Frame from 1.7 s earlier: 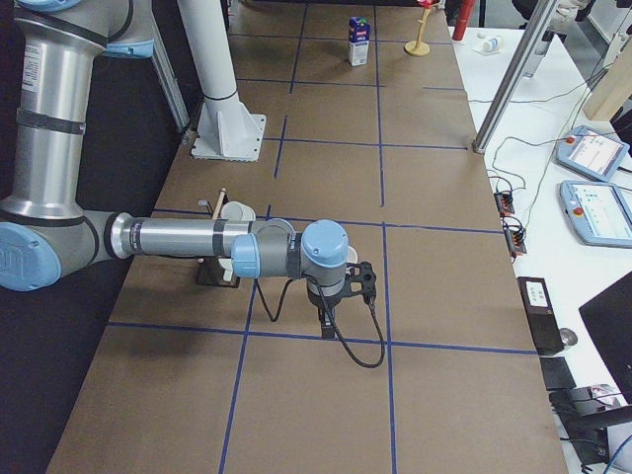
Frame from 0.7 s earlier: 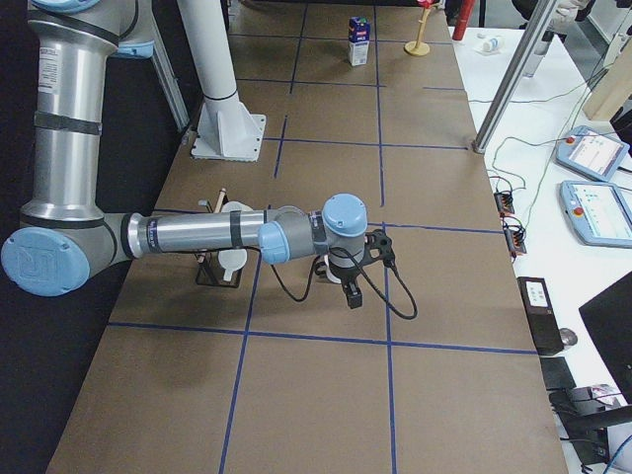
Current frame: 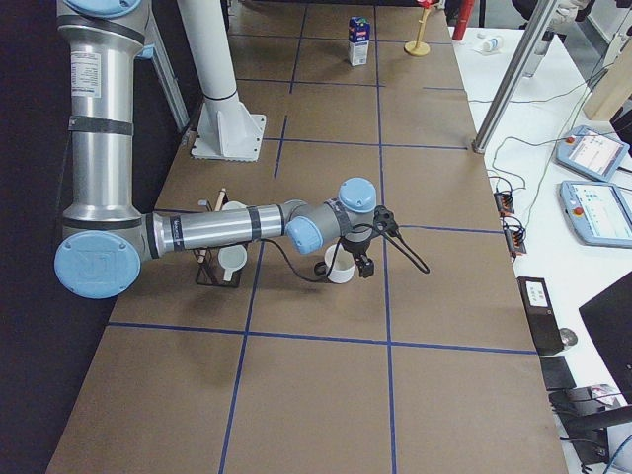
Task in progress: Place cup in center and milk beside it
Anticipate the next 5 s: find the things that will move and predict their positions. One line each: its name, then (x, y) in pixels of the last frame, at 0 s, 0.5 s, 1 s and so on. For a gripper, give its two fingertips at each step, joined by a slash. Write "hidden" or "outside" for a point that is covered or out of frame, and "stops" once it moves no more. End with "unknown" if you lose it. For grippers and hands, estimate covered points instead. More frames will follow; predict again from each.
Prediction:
white cup with black handle: (339, 264) (339, 264) (339, 264) (344, 247) (356, 213) (368, 180) (368, 163) (367, 148) stops
left gripper: (366, 276)/(361, 267) (361, 283)/(356, 272) (356, 283)/(352, 274) (358, 264)/(356, 257) (367, 230)/(366, 223) (376, 195)/(376, 188) (373, 176)/(373, 170) (369, 158)/(370, 152) (368, 149)/(369, 142) stops

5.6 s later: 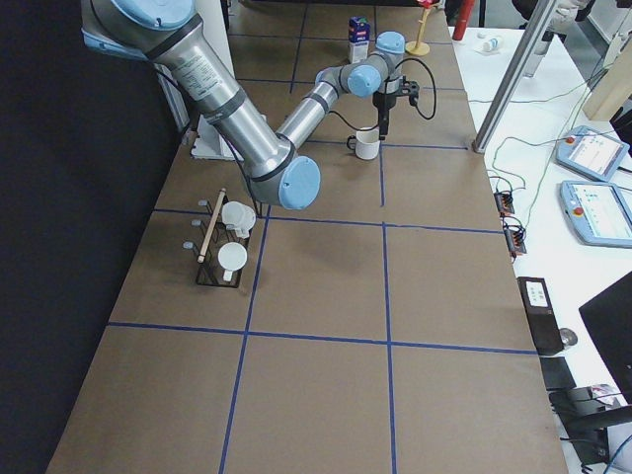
blue and white milk carton: (358, 41) (358, 41) (358, 41) (358, 41) (358, 41) (358, 41) (358, 41) (358, 41) (358, 41) (361, 41) (369, 49)
left gripper: (382, 139)/(384, 132) (414, 183)/(420, 177) (382, 252)/(386, 245) (346, 313)/(347, 304) (323, 327)/(323, 318) (318, 331)/(318, 322) stops
right gripper: outside outside outside outside outside outside (362, 19)/(362, 13) (361, 24)/(361, 18) (360, 27)/(360, 20) (363, 27)/(363, 21) (372, 34)/(372, 28)

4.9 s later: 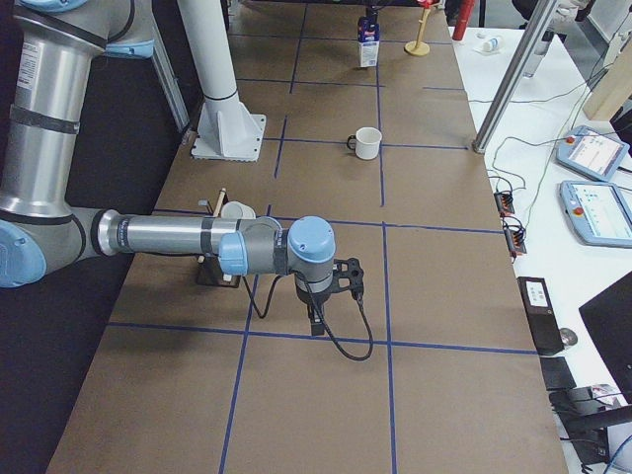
blue and white milk carton: (368, 42) (371, 69) (374, 94) (371, 101) (368, 108) (365, 115) stops
right gripper: (371, 28)/(371, 22) (375, 54)/(375, 48) (379, 80)/(379, 73) (380, 85)/(380, 78) (380, 89)/(381, 82) (380, 94)/(381, 87) (386, 51)/(387, 45) outside outside outside outside

